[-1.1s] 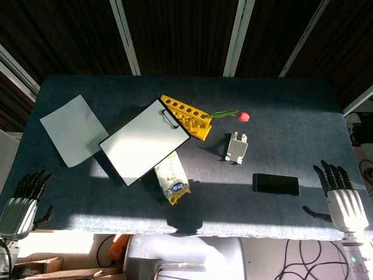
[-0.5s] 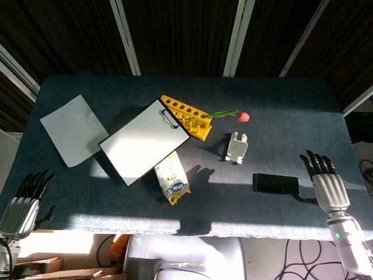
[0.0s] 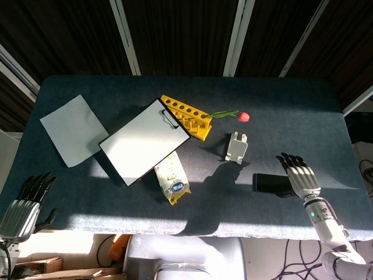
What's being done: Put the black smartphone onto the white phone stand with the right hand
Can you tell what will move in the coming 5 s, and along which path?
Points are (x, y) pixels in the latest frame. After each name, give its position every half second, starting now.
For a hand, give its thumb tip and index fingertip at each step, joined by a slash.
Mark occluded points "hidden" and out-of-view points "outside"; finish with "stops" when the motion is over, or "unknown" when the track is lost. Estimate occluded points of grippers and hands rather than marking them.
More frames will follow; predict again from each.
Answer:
black smartphone: (277, 184) (277, 184) (277, 185) (278, 185) (279, 184) (278, 183) (282, 167) (263, 138) (246, 139) (247, 142) (248, 144)
right robot hand: (274, 192)/(276, 156) (270, 196)/(269, 168) (269, 196)/(269, 172) (270, 196)/(270, 173) (270, 195)/(271, 172) (268, 193)/(270, 172) (271, 178)/(271, 156) (253, 149)/(234, 142) (243, 153)/(227, 146) (245, 155)/(230, 147) (245, 157)/(231, 148)

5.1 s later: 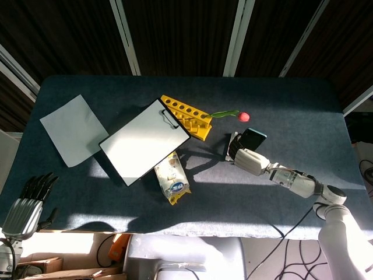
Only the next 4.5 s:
black smartphone: (248, 144) (248, 145) (248, 144) (247, 143) (247, 143) (247, 142) (247, 140) (242, 140) stops
right robot hand: (245, 157)/(231, 149) (245, 157)/(231, 149) (245, 157)/(230, 149) (244, 156)/(230, 148) (244, 156)/(229, 147) (242, 156)/(226, 145) (240, 157)/(220, 142) (239, 158)/(219, 142) (237, 159)/(219, 140) (246, 163)/(231, 140)

